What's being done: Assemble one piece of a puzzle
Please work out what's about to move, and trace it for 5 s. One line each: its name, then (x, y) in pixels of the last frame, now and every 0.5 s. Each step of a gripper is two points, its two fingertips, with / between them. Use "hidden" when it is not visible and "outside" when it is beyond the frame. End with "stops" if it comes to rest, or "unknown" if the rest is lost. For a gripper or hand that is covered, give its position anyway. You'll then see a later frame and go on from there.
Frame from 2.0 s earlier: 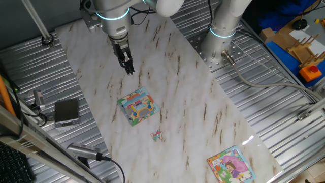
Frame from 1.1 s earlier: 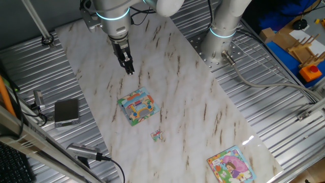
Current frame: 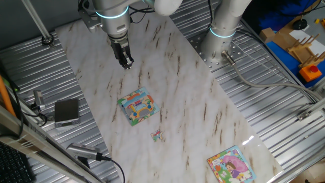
gripper: (127, 70)/(123, 65) (125, 67)/(125, 67) (125, 67)/(125, 67) (125, 67)/(125, 67) (125, 67)/(125, 67) (119, 71)/(119, 71) (110, 80)/(110, 80) (110, 82)/(110, 82) (110, 82)/(110, 82) (113, 86)/(113, 86) (121, 101)/(121, 101)

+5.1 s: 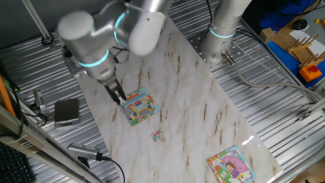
gripper: (124, 107)/(124, 107) (129, 112)/(129, 112) (128, 112)/(128, 112) (132, 118)/(132, 118) (140, 126)/(140, 126) (144, 130)/(144, 130) (144, 130)/(144, 130) (144, 130)/(144, 130) (145, 131)/(145, 131) (152, 131)/(152, 131) (156, 135)/(156, 135)

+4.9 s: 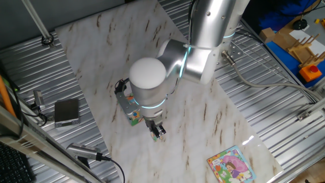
gripper: (155, 132)/(155, 132) (156, 136)/(156, 136) (156, 135)/(156, 135) (156, 135)/(156, 135) (156, 135)/(156, 135) (156, 135)/(156, 135) (158, 138)/(155, 134) (158, 141)/(153, 134) stops

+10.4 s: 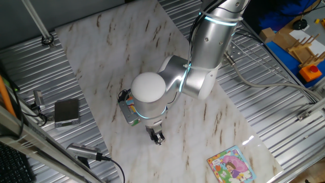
small colorful puzzle piece: (158, 139) (158, 139) (158, 140) (155, 138) (150, 134) (145, 132) (144, 130) (144, 131) (137, 123) (134, 117) (132, 114)
gripper: (157, 141)/(153, 134) (157, 141)/(153, 134) (156, 141)/(153, 134) (155, 140)/(151, 133) (149, 136)/(145, 130) (143, 134)/(139, 127) (142, 132)/(138, 126) (142, 133)/(138, 126) (137, 126)/(133, 119) (131, 117)/(127, 111) (131, 115)/(127, 109)

